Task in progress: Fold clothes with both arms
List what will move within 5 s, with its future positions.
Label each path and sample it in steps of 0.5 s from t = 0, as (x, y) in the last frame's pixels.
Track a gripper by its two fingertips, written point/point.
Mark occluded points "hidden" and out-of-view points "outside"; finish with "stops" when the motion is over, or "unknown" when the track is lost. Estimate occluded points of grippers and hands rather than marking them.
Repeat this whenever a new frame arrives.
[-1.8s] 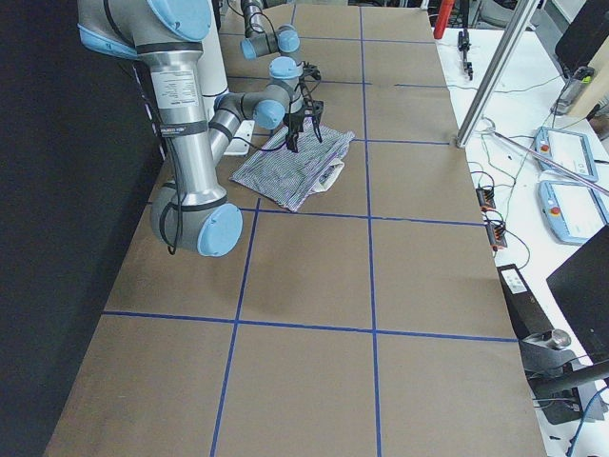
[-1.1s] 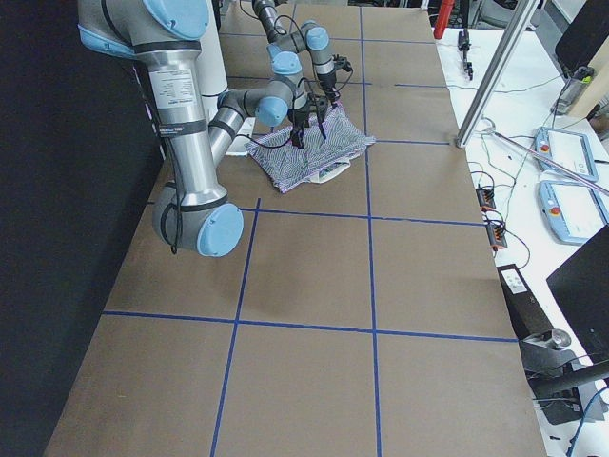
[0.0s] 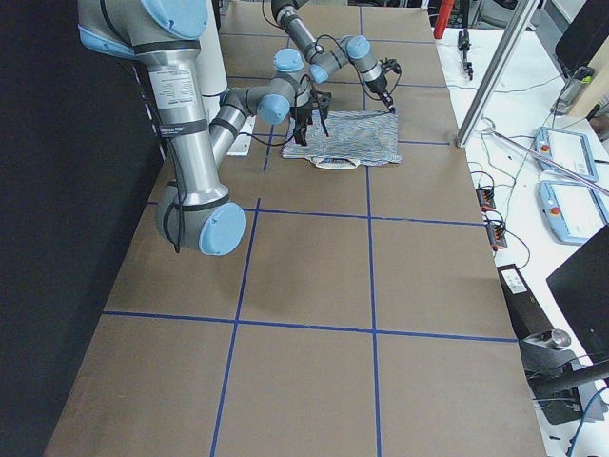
robot's left gripper: (391, 111)/(391, 111) (398, 114)/(399, 114) (400, 112)/(400, 113) (400, 92)/(407, 99) (377, 62)/(382, 70) (365, 53)/(369, 61) (362, 55)/(366, 62) (361, 56)/(365, 63) stops
robot's right gripper: (310, 125)/(304, 145) (310, 125)/(304, 144) (310, 125)/(305, 144) (312, 125)/(307, 145) (318, 130)/(316, 147) (318, 133)/(318, 147) (310, 139)/(310, 151) (307, 144)/(307, 156) (307, 146)/(308, 158) (309, 150)/(310, 161) (310, 152)/(312, 163)

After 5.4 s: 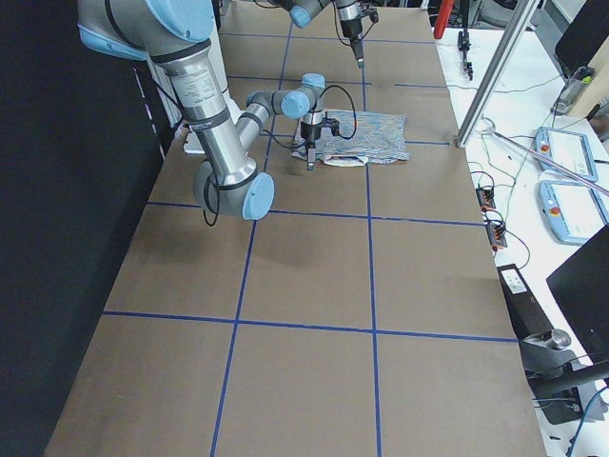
robot's right gripper: (308, 158)/(310, 169) (311, 149)/(313, 160) (323, 143)/(327, 153) (324, 147)/(329, 157) (326, 151)/(331, 160) (326, 162)/(332, 172) (337, 152)/(342, 163) (354, 140)/(360, 151) (358, 144)/(365, 153) (358, 152)/(365, 161) (371, 169)/(379, 179)

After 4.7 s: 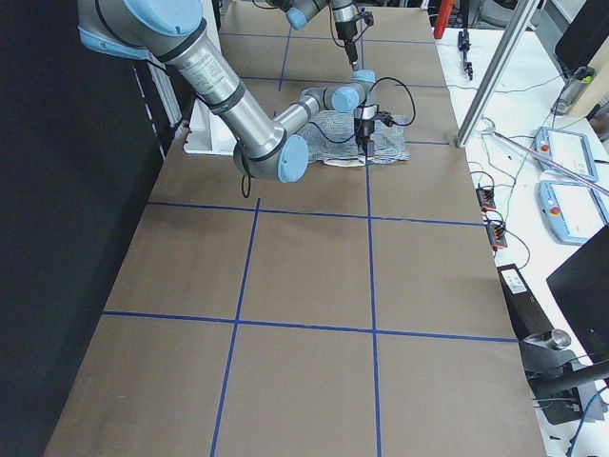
striped shirt: (350, 136) (350, 136) (350, 136) (350, 136) (350, 136) (351, 138) (353, 142) (354, 145) stops
robot's left gripper: (352, 65)/(355, 72) (352, 65)/(355, 72) (355, 63)/(358, 69) (359, 49)/(360, 58) (360, 46)/(360, 55) (360, 46)/(360, 55) (359, 47)/(360, 55) (359, 47)/(360, 56) (359, 47)/(360, 56) (356, 51)/(359, 58) (326, 85)/(332, 93)
robot's right gripper: (360, 156)/(367, 165) (375, 174)/(384, 185) (382, 151)/(391, 161) (372, 145)/(379, 155) (367, 150)/(374, 160) (367, 156)/(374, 165) (367, 156)/(375, 165) (372, 166)/(380, 176) (386, 175)/(397, 186) (386, 161)/(396, 174) (370, 140)/(374, 158)

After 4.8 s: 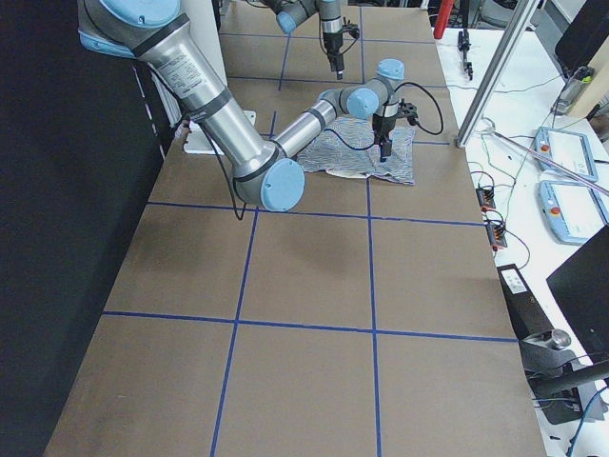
robot's left gripper: (336, 71)/(341, 79) (318, 102)/(325, 111) (313, 108)/(320, 118) (310, 110)/(316, 121) (310, 113)/(315, 121) (312, 117)/(314, 119) (312, 115)/(312, 115) (310, 108)/(310, 108) stops
robot's right gripper: (377, 146)/(383, 162) (365, 135)/(366, 153) (364, 134)/(365, 152) (364, 133)/(365, 151) (364, 132)/(365, 151) (365, 132)/(365, 151) (365, 131)/(364, 150) (344, 122)/(336, 138) (319, 129)/(303, 140) (305, 142)/(288, 152) (307, 148)/(290, 157)

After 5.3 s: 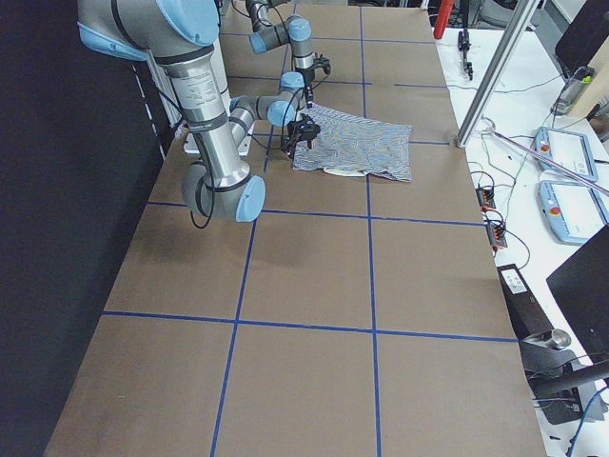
striped shirt: (353, 145) (353, 145) (353, 145) (352, 145) (351, 144) (349, 144) (347, 143) (344, 141) (340, 139) stops
robot's left gripper: (309, 108)/(309, 108) (309, 108)/(309, 108) (309, 108)/(309, 109) (309, 108)/(309, 109) (309, 109)/(309, 109) (309, 109)/(309, 109) (285, 110)/(285, 110) (269, 107)/(269, 107) (281, 103)/(281, 103) (300, 98)/(300, 98) (308, 101)/(308, 101)
robot's right gripper: (309, 149)/(291, 158) (311, 147)/(294, 155) (311, 150)/(294, 159) (309, 151)/(295, 157) (303, 151)/(301, 152) (302, 150)/(301, 151) (294, 145)/(293, 146) (282, 142)/(281, 142) (289, 138)/(288, 139) (307, 130)/(306, 131) (320, 130)/(319, 131)

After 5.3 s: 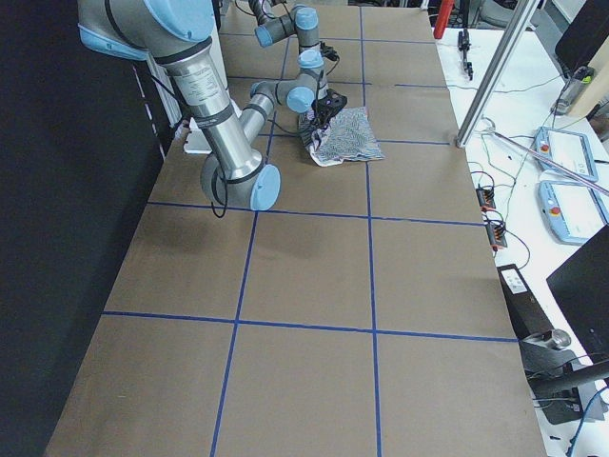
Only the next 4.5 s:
striped shirt: (340, 135) (351, 135) stops
robot's left gripper: (316, 100)/(316, 100) (357, 97)/(357, 98) (375, 84)/(383, 89) (376, 75)/(386, 83) (379, 63)/(388, 71) (379, 62)/(388, 70) (379, 62)/(387, 70) (379, 62)/(388, 70) (382, 58)/(390, 65) (388, 28)/(391, 37)
robot's right gripper: (328, 129)/(328, 130) (368, 135)/(367, 136) (402, 132)/(395, 144) (397, 117)/(390, 133) (370, 121)/(370, 132) (363, 129)/(368, 137) (369, 141)/(376, 147) (393, 150)/(403, 155) (411, 150)/(423, 160) (420, 176)/(431, 196)

